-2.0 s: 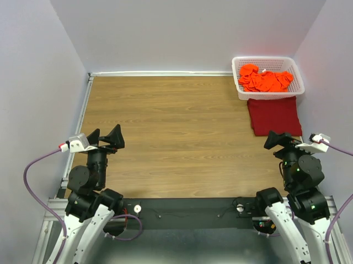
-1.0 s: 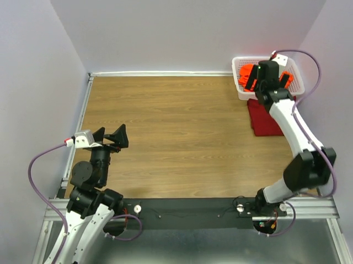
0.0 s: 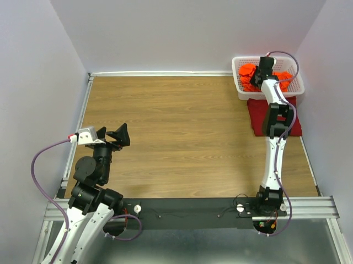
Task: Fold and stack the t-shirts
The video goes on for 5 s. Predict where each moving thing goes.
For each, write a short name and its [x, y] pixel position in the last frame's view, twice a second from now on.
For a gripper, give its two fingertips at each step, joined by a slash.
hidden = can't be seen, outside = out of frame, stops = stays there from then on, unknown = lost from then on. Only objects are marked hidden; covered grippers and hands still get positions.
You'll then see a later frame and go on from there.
orange t-shirt: [265, 80] [258, 62] [207, 66] [162, 118] [162, 118] [162, 118] [162, 118] [163, 117] [170, 110] [170, 113] [168, 114]
robot's left gripper: [106, 126]/[125, 123] [104, 127]/[123, 123] [98, 129]/[117, 126] [113, 125]/[130, 121] [117, 122]/[132, 113] [114, 118]/[127, 111] [123, 120]/[132, 116] [127, 118]/[127, 118] [111, 102]/[111, 102] [115, 112]/[115, 112] [117, 110]/[117, 110]
robot's right gripper: [252, 83]/[252, 83] [264, 44]/[264, 44] [208, 46]/[209, 46] [171, 122]/[183, 120] [182, 138]/[189, 135] [178, 147]/[185, 144] [176, 147]/[184, 144] [187, 138]/[187, 138] [232, 98]/[232, 98] [224, 100]/[230, 99] [207, 122]/[216, 121]

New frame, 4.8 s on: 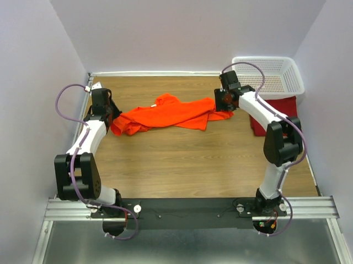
orange t-shirt: [168, 114] [168, 114] [168, 114] [169, 115] [172, 118] [178, 122] [178, 122] [178, 122] [178, 122] [178, 122] [182, 105]
robot's left gripper: [116, 111]/[116, 111] [117, 111]/[117, 111] [117, 113]/[117, 113] [117, 115]/[117, 115] [111, 122]/[121, 117] [126, 141]/[136, 137] [135, 144]/[142, 142] [134, 144]/[142, 142] [136, 144]/[142, 143] [139, 144]/[139, 144] [115, 88]/[115, 88]
robot's right gripper: [217, 111]/[225, 110] [199, 127]/[209, 127] [200, 128]/[209, 128] [206, 125]/[206, 125] [237, 108]/[237, 108] [235, 118]/[235, 118] [233, 119]/[233, 119] [233, 119]/[233, 119] [233, 119]/[233, 119] [233, 119]/[233, 119] [235, 84]/[235, 84]

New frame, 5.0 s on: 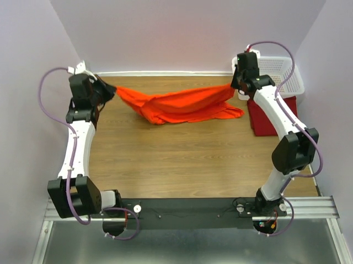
orange t-shirt: [182, 105] [163, 74] [158, 84] [160, 105] [173, 134] [173, 128] [174, 125] [174, 127] [174, 130] stops
robot's left gripper: [115, 88]/[115, 88] [93, 32]/[93, 32] [37, 5]/[37, 5] [42, 9]/[42, 9] [121, 88]/[121, 88] [125, 76]/[125, 76] [127, 85]/[127, 85] [127, 89]/[127, 89] [131, 113]/[131, 113] [125, 115]/[132, 105] [129, 132]/[135, 126]
robot's right gripper: [236, 83]/[236, 83] [243, 56]/[243, 56] [280, 40]/[280, 40] [283, 42]/[283, 42] [231, 96]/[231, 96] [230, 93]/[230, 93] [230, 90]/[230, 90] [234, 91]/[234, 91] [233, 105]/[233, 105] [227, 110]/[236, 111] [192, 127]/[200, 126]

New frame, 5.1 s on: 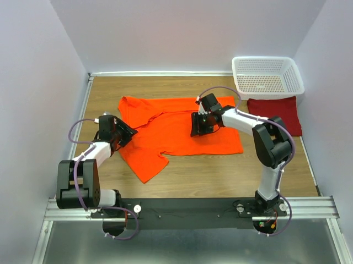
orange t-shirt: [174, 130] [179, 140] [181, 144] stops
robot's left gripper: [131, 137]/[137, 131] [133, 152]/[138, 145] [128, 123]/[139, 113] [133, 115]/[144, 110] [134, 133]/[144, 129] [134, 134]/[143, 130] [134, 134]/[143, 130] [134, 134]/[143, 130] [135, 134]/[143, 131] [137, 134]/[143, 132] [139, 136]/[144, 134]
robot's right gripper: [191, 135]/[199, 134] [197, 150]/[204, 150] [209, 135]/[218, 136] [205, 119]/[209, 120] [173, 127]/[175, 128] [162, 130]/[164, 130] [160, 127]/[164, 128] [161, 127]/[162, 127] stops

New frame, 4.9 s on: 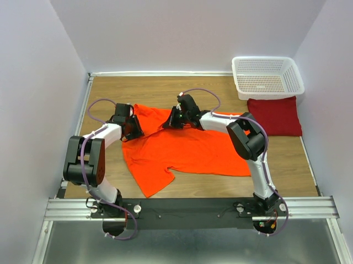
robot's left gripper: [139, 136]/[144, 134] [137, 135]/[143, 133] [140, 136]/[143, 135] [141, 137]/[142, 136] [140, 133]/[140, 133] [139, 131]/[139, 131] [140, 133]/[140, 133] [143, 148]/[143, 148] [131, 135]/[143, 129] [129, 115]/[136, 111] [132, 113]/[136, 111]
robot's right gripper: [163, 127]/[163, 127] [163, 127]/[163, 127] [163, 127]/[163, 127] [163, 127]/[163, 127] [164, 128]/[164, 128] [166, 131]/[166, 131] [168, 131]/[168, 131] [170, 135]/[170, 135] [174, 132]/[183, 132] [228, 113]/[236, 118] [237, 116]/[243, 120]

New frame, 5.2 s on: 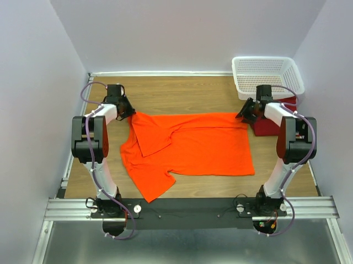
robot's left gripper: [134, 113]/[135, 112] [126, 117]/[126, 117] [121, 114]/[128, 110] [147, 111]/[155, 110] [153, 124]/[161, 124] [131, 124]/[138, 122] [126, 122]/[133, 118] [121, 111]/[132, 106] [135, 123]/[146, 121] stops
robot's right gripper: [237, 117]/[242, 121] [238, 118]/[242, 121] [239, 116]/[243, 119] [215, 118]/[220, 117] [212, 124]/[216, 122] [226, 123]/[230, 123] [234, 125]/[238, 126] [213, 119]/[218, 118] [196, 126]/[198, 124] [192, 129]/[195, 126] [193, 127]/[193, 127]

